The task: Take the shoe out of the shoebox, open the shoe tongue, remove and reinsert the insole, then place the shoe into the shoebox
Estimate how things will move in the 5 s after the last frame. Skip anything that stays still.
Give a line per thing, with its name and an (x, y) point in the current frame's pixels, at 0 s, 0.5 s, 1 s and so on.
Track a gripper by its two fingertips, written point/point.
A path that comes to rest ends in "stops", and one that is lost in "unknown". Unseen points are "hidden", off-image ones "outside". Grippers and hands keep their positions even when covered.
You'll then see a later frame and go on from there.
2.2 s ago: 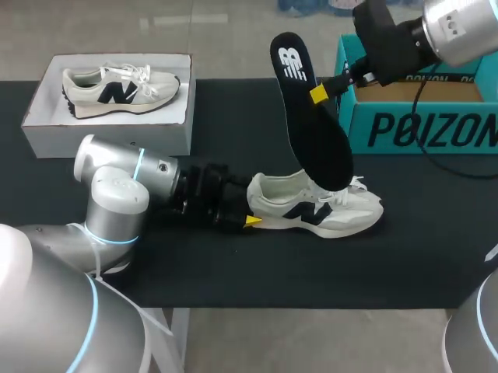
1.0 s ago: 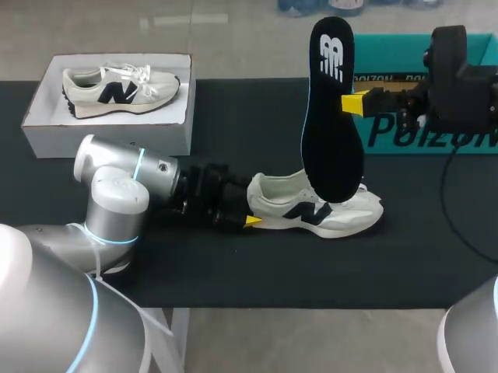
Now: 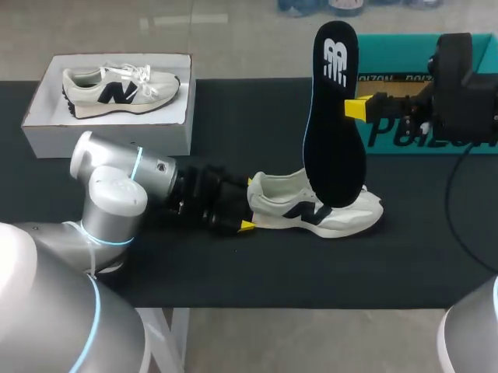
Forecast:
black and blue insole: (335, 119) (335, 119) (335, 119) (337, 117) (342, 114) (348, 110) (351, 110) stops
robot's left gripper: (259, 195)/(254, 226) (245, 193)/(240, 224) (235, 179)/(228, 210) (242, 169)/(235, 200) (242, 164)/(236, 196) (242, 164)/(236, 196) (242, 164)/(236, 196) (242, 164)/(236, 196) (254, 149)/(246, 180) (293, 150)/(283, 179) (298, 164)/(291, 190)
robot's right gripper: (346, 107)/(346, 107) (346, 107)/(346, 107) (346, 107)/(346, 107) (346, 107)/(346, 107) (346, 107)/(347, 106) (358, 97)/(358, 96) (363, 98)/(364, 97) stops

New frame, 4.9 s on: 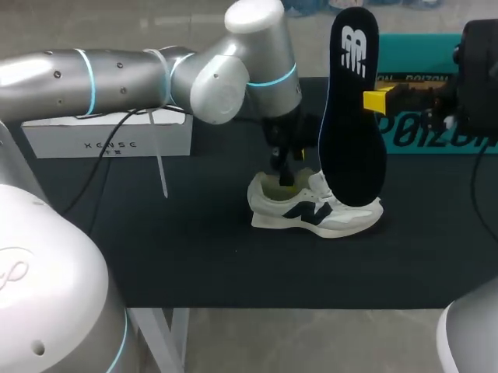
white sneaker with black logo: (313, 204) (313, 204) (312, 201) (305, 188) (306, 183) (314, 193) (316, 202) (312, 208) stops
robot's left gripper: (299, 162)/(292, 189) (295, 174)/(290, 193) (294, 184)/(293, 185) (294, 166)/(294, 167) (305, 157)/(303, 157) (324, 170)/(323, 170) (329, 178)/(328, 178) (327, 188)/(326, 188) (333, 194)/(324, 193) (344, 154)/(309, 160) (318, 132)/(284, 151)

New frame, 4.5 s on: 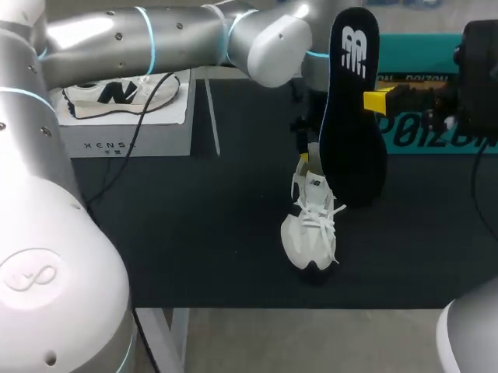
black and blue insole: (353, 112) (353, 112) (353, 112) (353, 112) (353, 112) (353, 112) (353, 112) (353, 112) (362, 113) (396, 121) (396, 141)
robot's left gripper: (344, 154)/(309, 160) (318, 132)/(284, 151) (304, 131)/(276, 158) (301, 131)/(277, 161) (294, 138)/(273, 169) (284, 135)/(276, 166) (305, 114)/(299, 145) (316, 114)/(309, 145) stops
robot's right gripper: (365, 100)/(365, 100) (365, 100)/(365, 100) (365, 100)/(365, 100) (365, 100)/(365, 100) (365, 100)/(365, 100) (365, 100)/(365, 100) (365, 100)/(365, 100) (365, 100)/(365, 100) (365, 100)/(365, 100) (421, 104)/(422, 104) (407, 122)/(407, 122)

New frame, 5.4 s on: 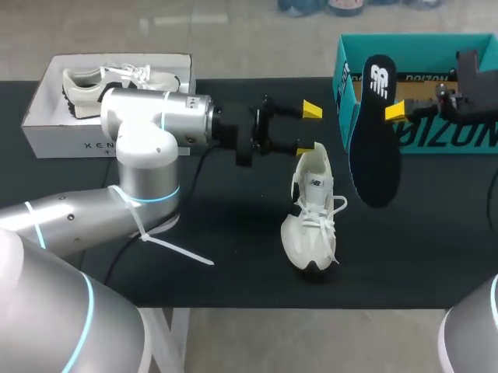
black and blue insole: (375, 135) (346, 134) (330, 134) (326, 139) (324, 144) (317, 148) (317, 152) (319, 153) (320, 153) (324, 152) (324, 141)
robot's left gripper: (321, 116)/(315, 145) (326, 121)/(318, 148) (322, 125)/(316, 149) (320, 137)/(319, 142) (317, 140)/(317, 141) (309, 143)/(309, 145) (310, 146)/(310, 147) (313, 147)/(312, 148) (313, 145)/(313, 147) (315, 143)/(314, 145) (319, 135)/(319, 137)
robot's right gripper: (385, 115)/(385, 115) (353, 112)/(353, 113) (333, 113)/(333, 114) (331, 118)/(332, 119) (331, 117)/(337, 122) (348, 114)/(369, 117) (361, 115)/(385, 97) (366, 124)/(386, 105) (362, 122)/(383, 102) stops

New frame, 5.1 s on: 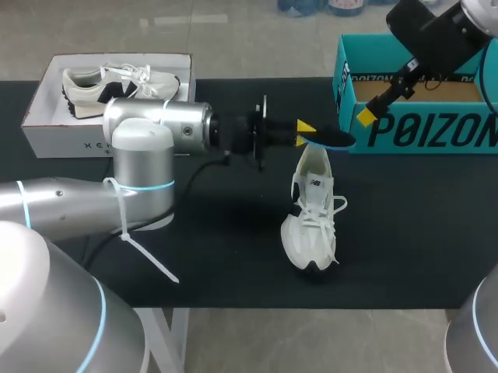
black and blue insole: (324, 138) (316, 129) (316, 120) (308, 108) (302, 100) (302, 97) (301, 94) (305, 92) stops
robot's left gripper: (316, 134)/(316, 136) (310, 131)/(310, 133) (309, 125)/(309, 127) (301, 109)/(301, 110) (300, 109)/(300, 109) (300, 109)/(300, 110) (298, 89)/(298, 89) (300, 91)/(299, 90) stops
robot's right gripper: (362, 122)/(383, 103) (362, 122)/(384, 103) (362, 122)/(383, 103) (362, 122)/(383, 103) (362, 122)/(383, 103) (362, 122)/(383, 102) (362, 122)/(383, 102) (362, 122)/(383, 103) (362, 122)/(383, 103) (338, 112)/(363, 89) (344, 108)/(374, 86)

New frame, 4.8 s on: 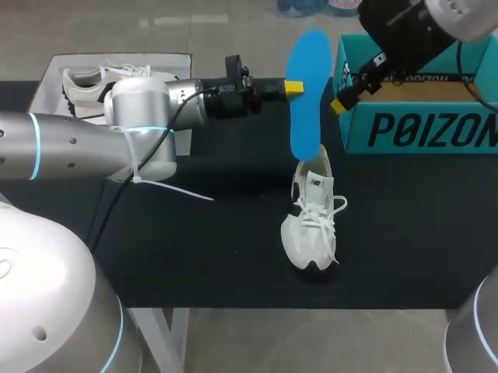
black and blue insole: (308, 92) (308, 92) (308, 92) (314, 89) (308, 82) (305, 78) (303, 79) (300, 82) (296, 84) (296, 85) (296, 99)
robot's left gripper: (303, 89)/(303, 88) (303, 89)/(303, 88) (303, 89)/(303, 88) (307, 92)/(307, 92) (297, 90)/(297, 91) (297, 87)/(297, 88) (297, 87)/(297, 88) (282, 68)/(282, 70) (288, 85)/(288, 87) (288, 83)/(287, 85) (288, 95)/(288, 98)
robot's right gripper: (336, 109)/(365, 86) (350, 111)/(378, 88) stops

